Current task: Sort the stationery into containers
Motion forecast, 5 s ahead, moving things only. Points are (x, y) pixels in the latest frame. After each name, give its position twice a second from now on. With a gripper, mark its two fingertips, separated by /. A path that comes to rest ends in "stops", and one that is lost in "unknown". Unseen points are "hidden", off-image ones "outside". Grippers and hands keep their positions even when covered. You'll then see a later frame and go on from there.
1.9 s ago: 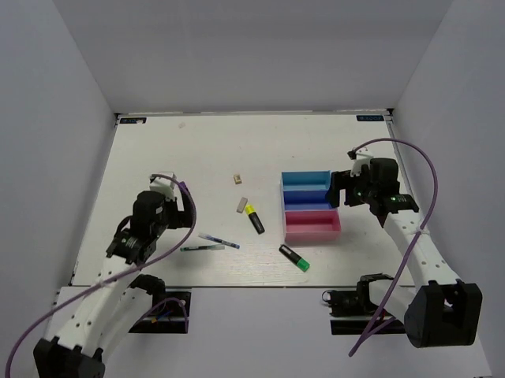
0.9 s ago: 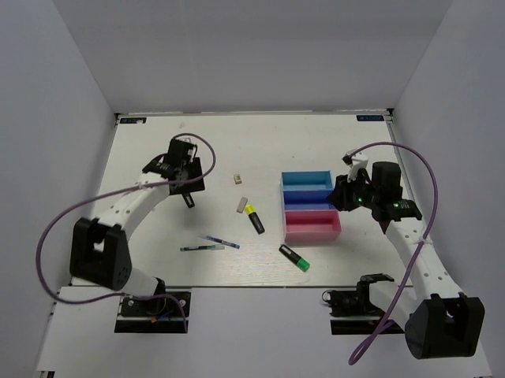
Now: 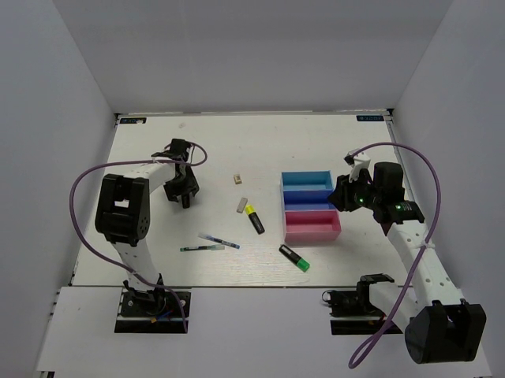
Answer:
purple highlighter: (185, 195) (185, 196) (261, 161) (293, 168) (299, 174) (300, 184) stops
robot's left gripper: (178, 200)/(193, 195) (182, 197)/(188, 195) (255, 162)/(261, 163) (293, 170)/(297, 174) (301, 166)/(305, 170) (296, 174)/(303, 180) (301, 174)/(307, 180) (233, 199)/(246, 203) (220, 224)/(235, 225) (211, 227)/(226, 228) (206, 232)/(221, 232)
robot's right gripper: (329, 197)/(335, 195) (322, 200)/(341, 193) (333, 195)/(333, 195) (341, 189)/(341, 189) (339, 190)/(339, 190) (334, 194)/(345, 187) (322, 207)/(322, 207) (301, 251)/(302, 243) (300, 266)/(305, 252) (297, 266)/(301, 254) (295, 266)/(297, 259)

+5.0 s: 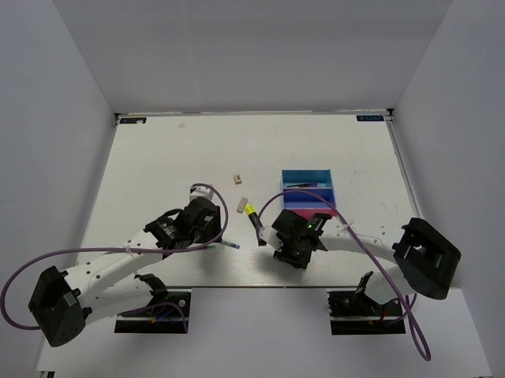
yellow highlighter: (255, 219) (255, 219) (255, 219) (255, 219) (255, 219) (255, 219) (255, 219) (256, 215) (265, 201) (292, 169) (306, 153)
robot's left gripper: (206, 232)/(221, 232) (231, 225)/(243, 225) (241, 220)/(253, 218) (234, 226)/(246, 225) (235, 227)/(247, 226) (251, 215)/(263, 216) (249, 222)/(263, 220) (251, 219)/(258, 218) (261, 209)/(268, 208) (294, 158)/(301, 159) (289, 167)/(295, 166)
robot's right gripper: (295, 266)/(297, 259) (290, 221)/(292, 213) (315, 185)/(317, 178) (312, 181)/(312, 174) (312, 178)/(313, 167) (327, 159)/(337, 155) (333, 181)/(345, 180) (337, 180)/(348, 180) (335, 179)/(352, 179) (337, 181)/(355, 182) (340, 182)/(358, 184)

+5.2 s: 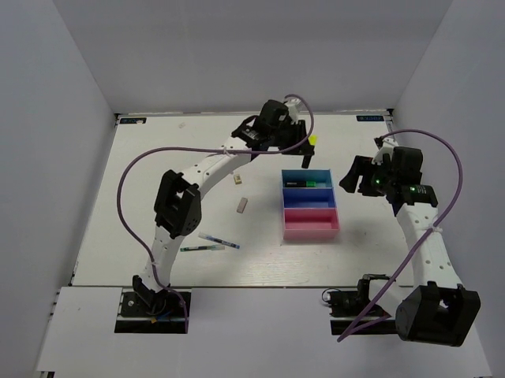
yellow highlighter: (309, 151) (301, 169) (308, 169) hidden (301, 185) stops
long grey eraser: (242, 205) (242, 205) (242, 205) (242, 205) (242, 205) (242, 205) (242, 205) (242, 205) (242, 207) (258, 206) (294, 196)
robot's left gripper: (308, 153)/(313, 153) (299, 176)/(303, 181) (307, 166)/(310, 171) (303, 167)/(306, 172) (304, 172)/(305, 174) (243, 174)/(259, 182) (241, 193)/(254, 199) (237, 199)/(248, 202) (244, 202)/(246, 203) (274, 195)/(275, 196) (302, 189)/(304, 189)
robot's right gripper: (341, 182)/(359, 184) (342, 182)/(359, 184) (342, 183)/(359, 185) (342, 183)/(359, 186) (343, 183)/(359, 186) (330, 192)/(336, 191) (326, 196)/(333, 194) stops

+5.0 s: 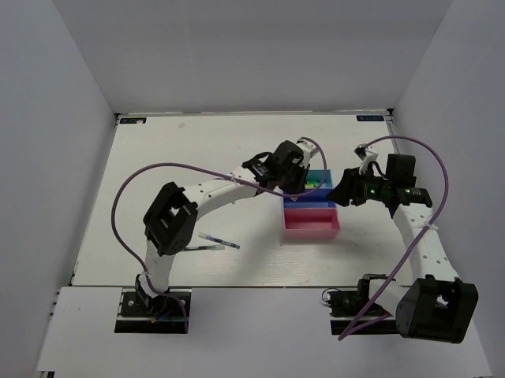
small tan eraser: hidden hidden hidden (238, 179) (238, 179) hidden hidden hidden (298, 201) stops
robot's left gripper: (302, 189)/(304, 189) (302, 188)/(307, 191) (251, 169)/(263, 171) (228, 178)/(240, 178) (229, 179)/(242, 178) (234, 180)/(238, 180) (285, 186)/(289, 187) (300, 190)/(304, 191) (303, 187)/(304, 187) (202, 196)/(221, 198) (146, 237)/(161, 230)
robot's right gripper: (327, 195)/(336, 193) (327, 195)/(337, 192) (332, 194)/(335, 193) (332, 194)/(337, 193) (332, 194)/(337, 193) (331, 195)/(337, 193) (335, 194)/(335, 194) (334, 194)/(339, 193) (333, 194)/(337, 193) (279, 215)/(282, 207) (237, 241)/(240, 232)

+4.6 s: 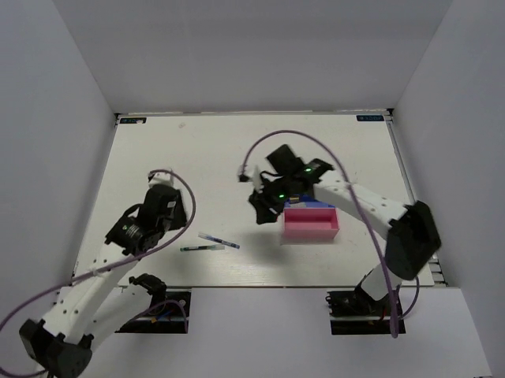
blue pen: (219, 241) (219, 241) (219, 241) (224, 241) (234, 240) hidden hidden hidden hidden hidden hidden
robot's left gripper: (174, 215)/(185, 214) (145, 237)/(163, 229) (144, 236)/(162, 228) (145, 236)/(162, 228) (150, 234)/(167, 228) (181, 237)/(195, 235) (186, 240)/(201, 240) (186, 242)/(203, 241) (197, 230)/(208, 235) (198, 240)/(206, 249) (198, 245)/(202, 249)
robot's right gripper: (257, 222)/(260, 212) (237, 243)/(240, 234) (230, 249)/(233, 240) (229, 245)/(229, 245) (250, 220)/(250, 220) (305, 207)/(305, 207) (320, 217)/(320, 217) (321, 225)/(320, 212) (316, 212)/(317, 206) (311, 221)/(317, 207) (311, 222)/(318, 208)

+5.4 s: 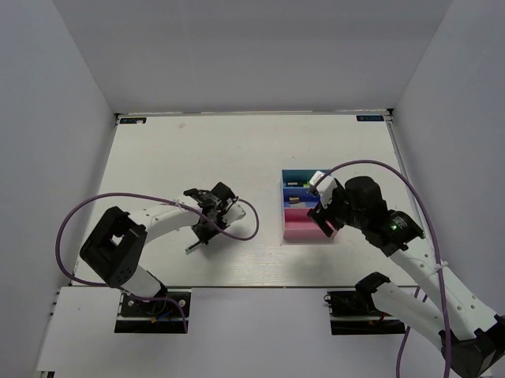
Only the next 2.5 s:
green pen: (204, 239) hidden hidden hidden (309, 221) (309, 221)
robot's left gripper: (204, 240)/(204, 240) (296, 209)/(296, 209) (316, 211)/(316, 211) (306, 214)/(309, 218) (297, 202)/(305, 216) (244, 188)/(262, 201)
robot's right gripper: (314, 218)/(327, 201) (356, 190)/(356, 190) (373, 189)/(373, 189) (371, 192)/(371, 192) (370, 190)/(371, 190) (340, 204)/(367, 196)

